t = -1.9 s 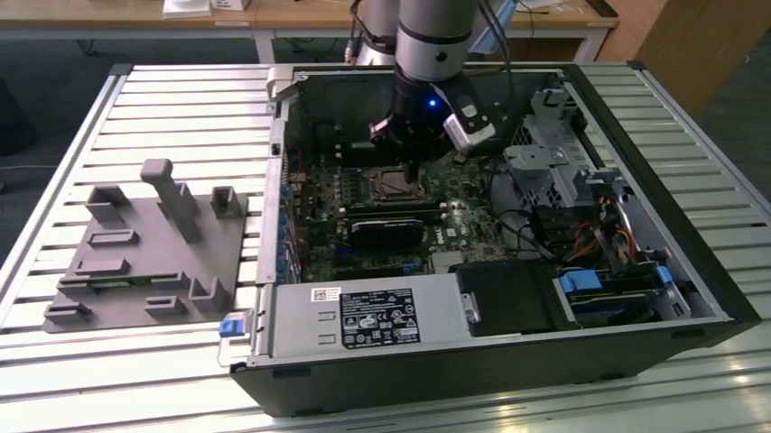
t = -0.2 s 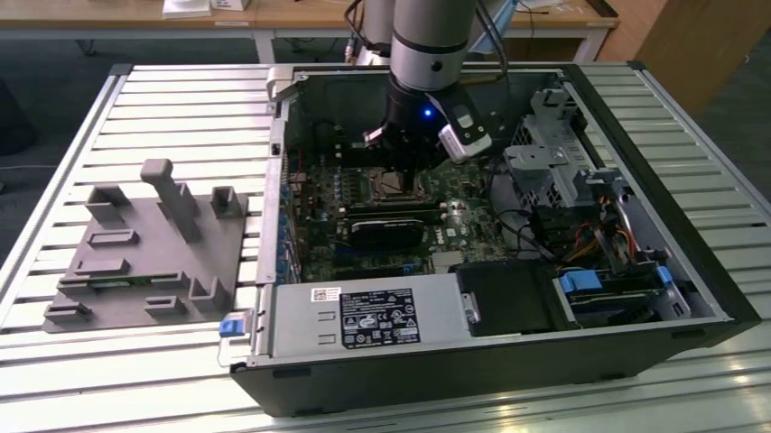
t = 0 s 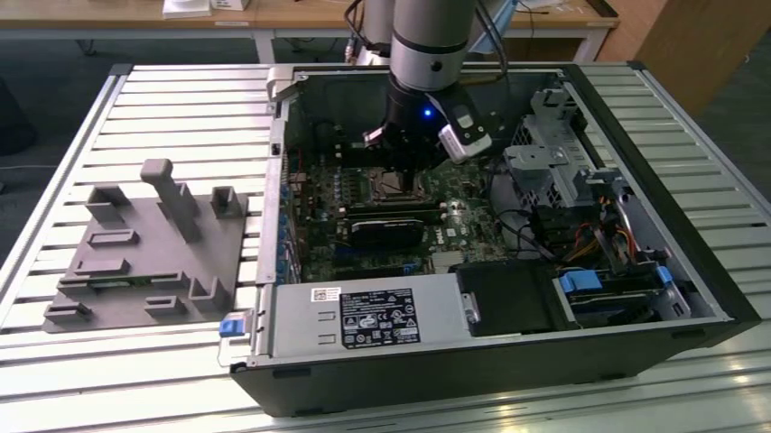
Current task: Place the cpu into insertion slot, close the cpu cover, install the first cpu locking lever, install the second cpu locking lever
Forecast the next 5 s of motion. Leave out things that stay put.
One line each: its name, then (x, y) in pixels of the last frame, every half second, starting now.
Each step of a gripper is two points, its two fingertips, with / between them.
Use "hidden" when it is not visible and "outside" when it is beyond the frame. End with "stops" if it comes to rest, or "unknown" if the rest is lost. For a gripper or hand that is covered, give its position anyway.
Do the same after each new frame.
gripper: (405, 194)/(405, 194) (404, 194)/(403, 194) (403, 196)/(402, 196) (396, 197)/(396, 197) (392, 197)/(391, 197) (391, 199)/(390, 199) (387, 201)/(386, 201) (386, 205)/(385, 205) stops

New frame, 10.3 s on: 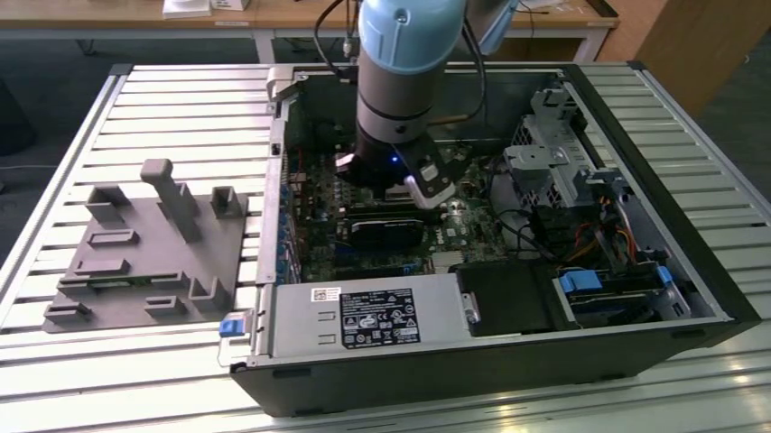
gripper: (379, 200)/(379, 200) (389, 200)/(389, 200) (396, 199)/(395, 199) (397, 194)/(396, 194) (401, 191)/(400, 191) (404, 191)/(404, 191) (401, 195)/(401, 195) stops

